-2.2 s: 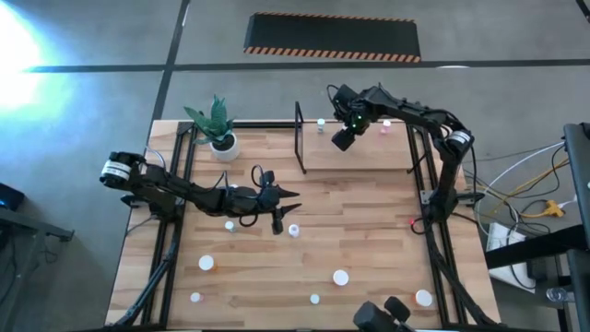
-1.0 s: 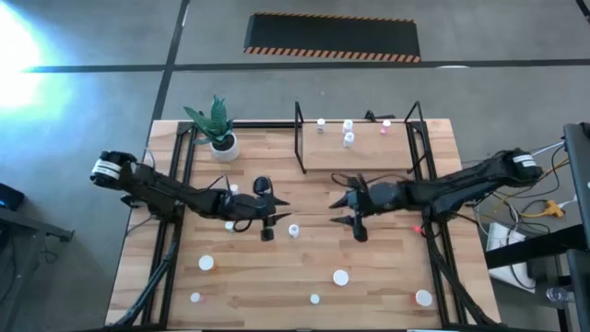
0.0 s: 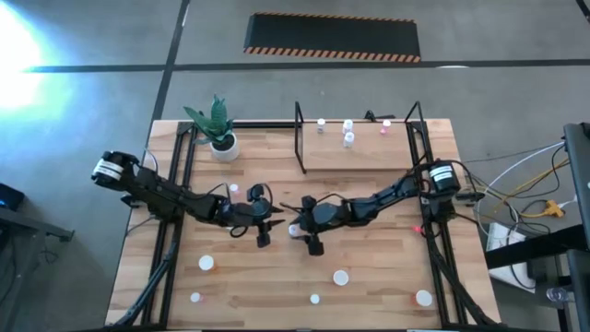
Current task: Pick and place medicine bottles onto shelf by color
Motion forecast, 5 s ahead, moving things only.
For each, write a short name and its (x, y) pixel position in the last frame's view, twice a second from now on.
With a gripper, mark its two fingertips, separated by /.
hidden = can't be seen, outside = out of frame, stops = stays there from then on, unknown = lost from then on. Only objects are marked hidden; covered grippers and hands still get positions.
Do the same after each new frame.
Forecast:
white medicine bottle: (294, 231) (317, 200) (340, 170) (353, 152) stops
robot's right gripper: (291, 235)/(290, 223) (296, 224)/(296, 217) (340, 164)/(344, 158) (347, 150)/(352, 146) (346, 149)/(353, 143) (347, 154)/(356, 145) (356, 204)/(360, 193) (360, 261)/(360, 247) (351, 289)/(346, 269) (337, 292)/(334, 275) (339, 284)/(337, 271)

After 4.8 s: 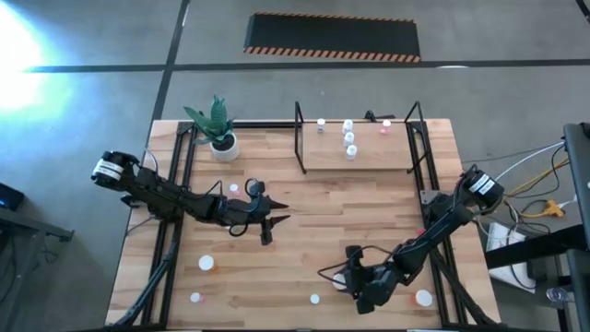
orange bottle with white cap: (340, 281) (354, 253) (376, 199) (380, 159) (373, 136) (369, 130) stops
robot's left gripper: (289, 207)/(290, 215) (289, 207)/(290, 215) (289, 207)/(291, 215) (290, 206)/(292, 213) (291, 205)/(293, 213) (290, 205)/(292, 213) (291, 205)/(292, 213) (291, 205)/(292, 213) (269, 226)/(269, 233) (204, 255)/(206, 263) (190, 261)/(194, 272)
robot's right gripper: (337, 289)/(335, 277) (349, 257)/(350, 245) (368, 205)/(374, 197) (376, 161)/(384, 156) (371, 128)/(378, 125) (364, 127)/(372, 123) (362, 123)/(372, 118) (365, 126)/(372, 120) (348, 186)/(350, 180) (337, 197)/(338, 193) (338, 195)/(339, 192)

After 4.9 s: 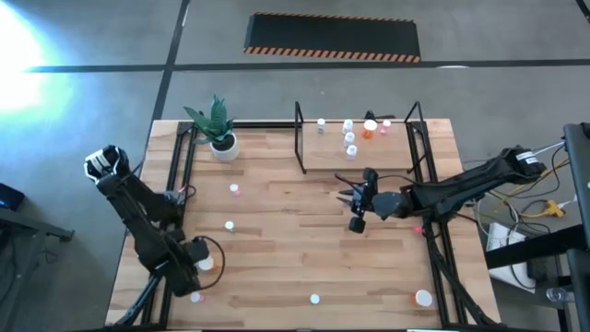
orange bottle with white cap: (208, 264) (209, 264) (213, 261) (237, 256) hidden hidden hidden hidden hidden (336, 211) (342, 206)
robot's left gripper: (189, 262)/(192, 270) (198, 254)/(203, 273) (211, 253)/(213, 267) (238, 249)/(240, 261) (308, 210)/(306, 222) (333, 208)/(330, 221) (333, 208)/(329, 221) (332, 210)/(329, 222) (332, 209)/(330, 222) (333, 207)/(330, 220) (306, 186)/(305, 204)
robot's right gripper: (338, 195)/(339, 192) (338, 195)/(339, 192) (338, 195)/(339, 192) (348, 200)/(349, 196) (362, 224)/(363, 221) (349, 222)/(352, 213) (335, 223)/(339, 213) (331, 224)/(334, 214) (327, 226)/(332, 212) (327, 221)/(331, 211) (337, 211)/(342, 202)

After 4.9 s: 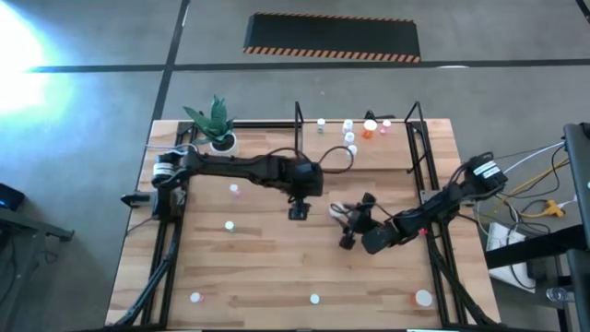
orange bottle with white cap: (336, 211) (365, 176) (374, 148) (370, 144) stops
small pink bottle: (235, 190) hidden (235, 190) (235, 190) (235, 190) (235, 190) (235, 190) hidden (235, 190) (238, 191) (267, 204)
robot's left gripper: (310, 187)/(309, 205) (310, 208)/(311, 225) (316, 219)/(316, 237) (316, 219)/(316, 237) (316, 219)/(316, 237) (317, 219)/(317, 237) (315, 219)/(315, 238) (236, 195)/(247, 209) (230, 186)/(242, 192) (237, 186)/(246, 190) (263, 193)/(266, 197)
robot's right gripper: (333, 215)/(338, 206) (366, 175)/(374, 168) (369, 149)/(377, 145) (365, 145)/(373, 140) (363, 142)/(374, 136) (367, 153)/(378, 147) (364, 213)/(371, 201) (355, 216)/(362, 204) stops

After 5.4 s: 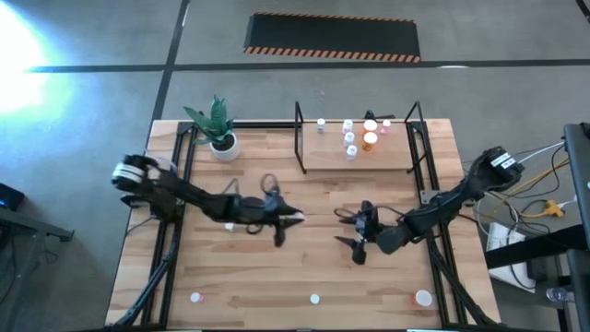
small pink bottle: (298, 217) (316, 222) (315, 222) (323, 216) (356, 188) (385, 160) (390, 151) stops
robot's left gripper: (303, 213)/(304, 219) (321, 220)/(322, 225) (321, 218)/(322, 224) (319, 209)/(322, 224) (306, 205)/(310, 221) stops
robot's right gripper: (336, 236)/(339, 222) (322, 229)/(326, 215) (315, 229)/(319, 219) (321, 225)/(323, 221) (351, 197)/(353, 195) (385, 163)/(388, 162) (387, 153)/(391, 153) (389, 150)/(392, 149) (387, 153)/(390, 153) (387, 159)/(388, 158) (385, 163)/(385, 163)

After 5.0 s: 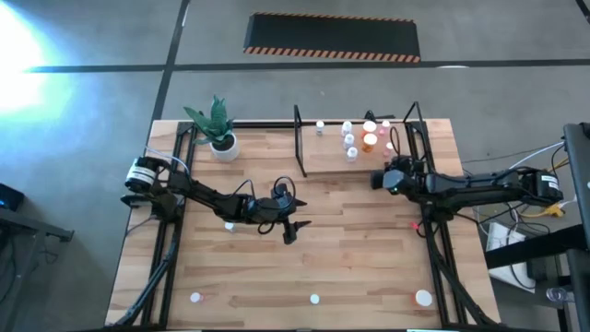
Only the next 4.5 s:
robot's right gripper: (385, 163)/(385, 163) (384, 162)/(384, 162) (394, 147)/(400, 144) (390, 154)/(400, 146) (385, 147)/(394, 142) (385, 147)/(390, 144) (383, 131)/(388, 129) (384, 138)/(389, 136) (384, 137)/(391, 134) (387, 131)/(393, 128)

